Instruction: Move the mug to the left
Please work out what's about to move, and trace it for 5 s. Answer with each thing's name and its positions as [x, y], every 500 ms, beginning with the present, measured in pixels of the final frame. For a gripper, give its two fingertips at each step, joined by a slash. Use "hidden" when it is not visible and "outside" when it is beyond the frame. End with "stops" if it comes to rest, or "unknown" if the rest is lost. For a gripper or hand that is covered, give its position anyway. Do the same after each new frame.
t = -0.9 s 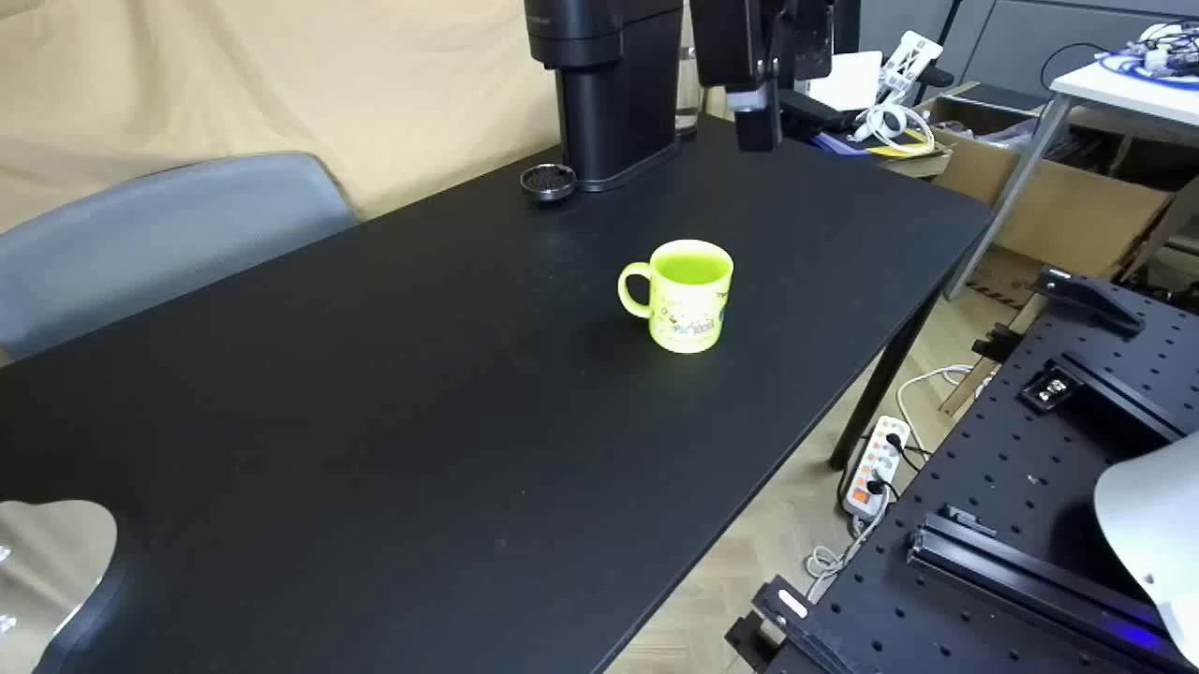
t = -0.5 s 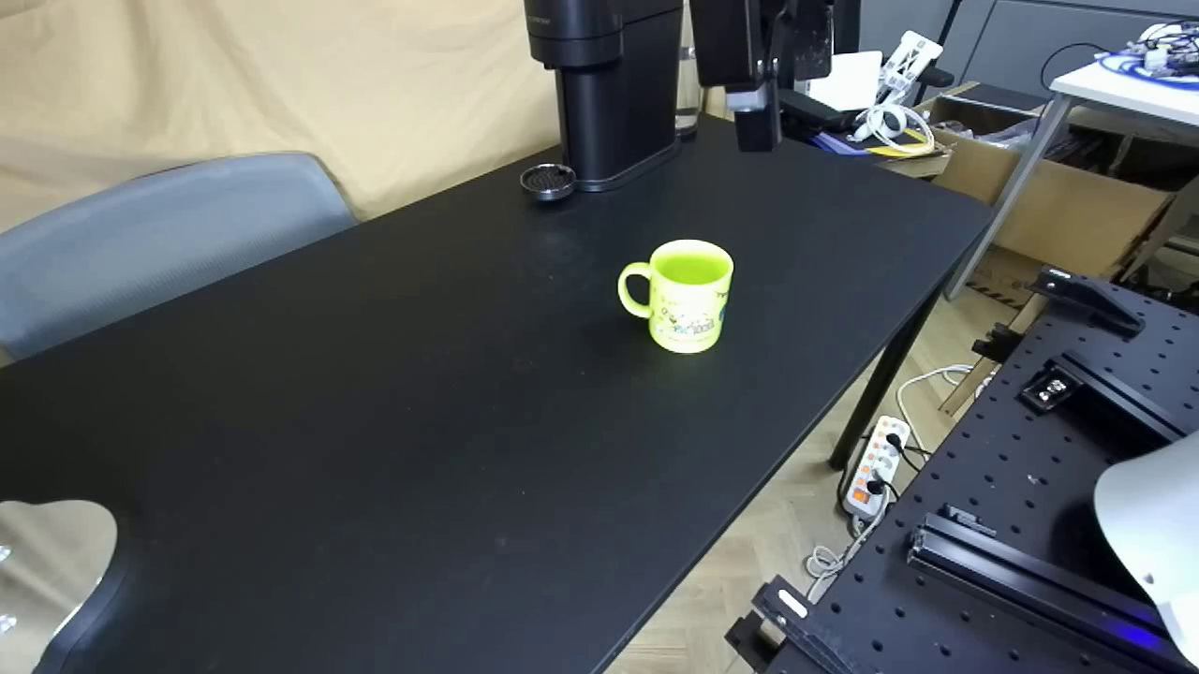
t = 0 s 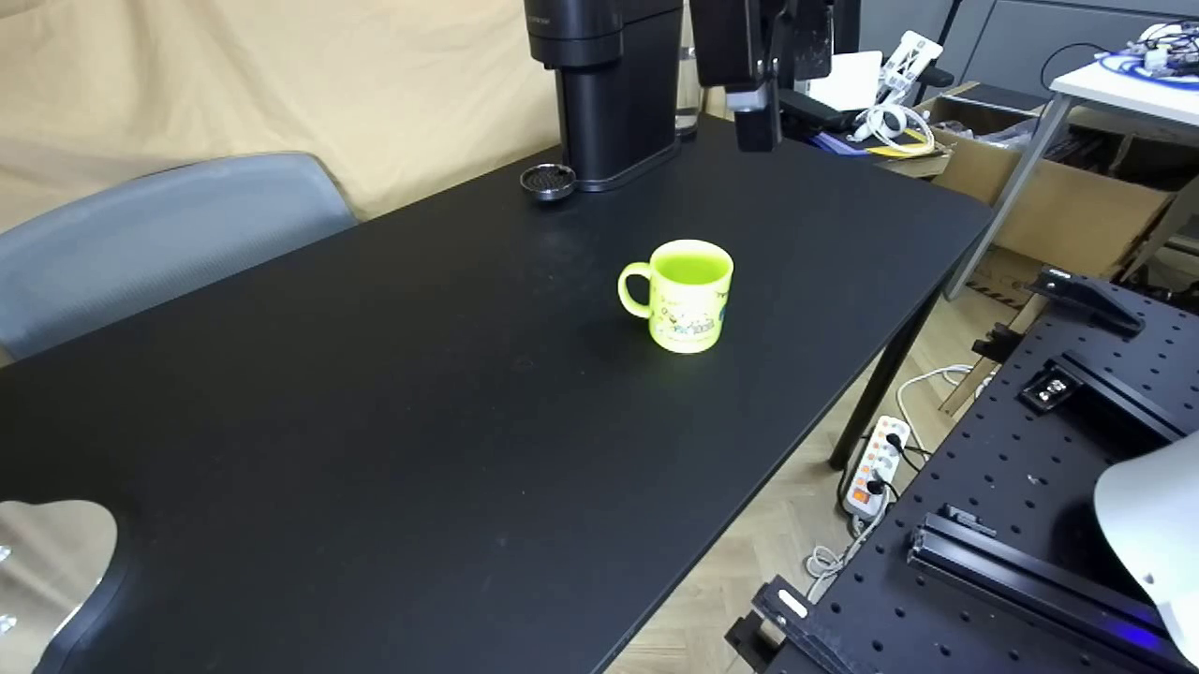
lime green patterned mug: [682, 296] [682, 296] [682, 296] [682, 296] [682, 296] [682, 296] [682, 296] [682, 296] [682, 296] [686, 288] [624, 254]
black robot gripper: [759, 148]/[774, 103] [721, 163]/[739, 117] [688, 200]/[705, 153] [655, 238]/[678, 190] [651, 260]/[676, 209] [646, 284]/[673, 229] [658, 306]/[682, 251] [688, 324]/[706, 271] [690, 311]/[697, 289] [687, 299]/[690, 290] [623, 264]/[626, 255]

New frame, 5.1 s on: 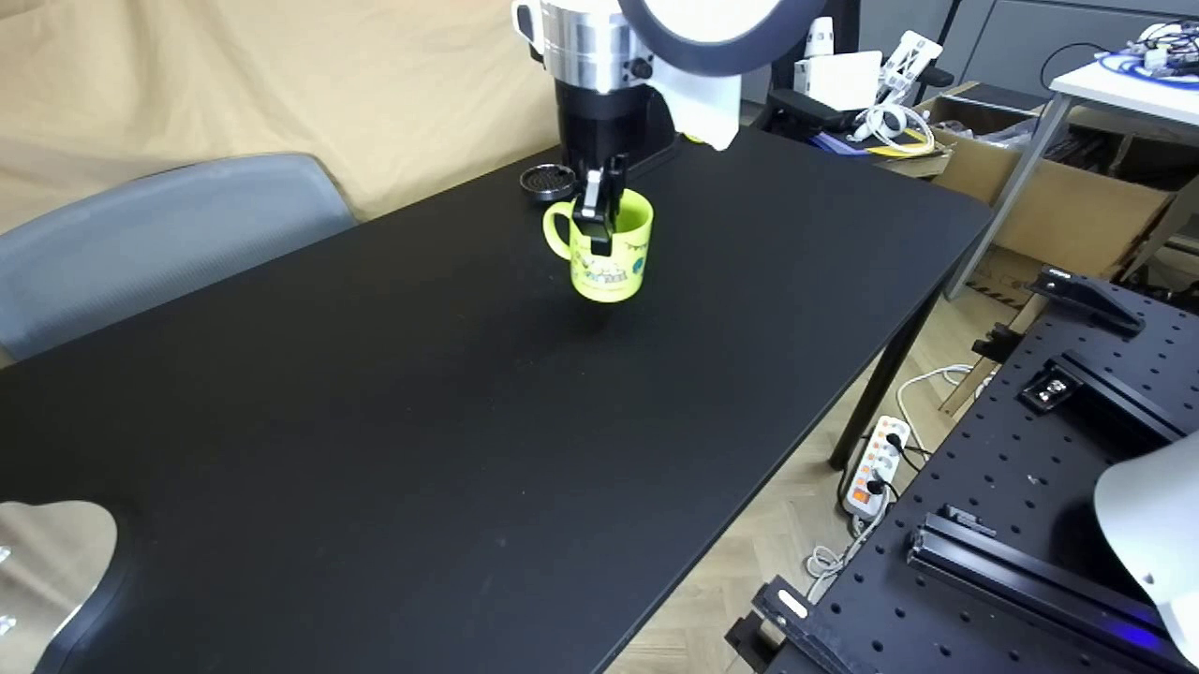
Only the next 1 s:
lime green patterned mug: [603, 243] [570, 273] [536, 303]
black robot gripper: [601, 253]/[605, 243] [565, 283]/[570, 273] [529, 314]/[535, 303]

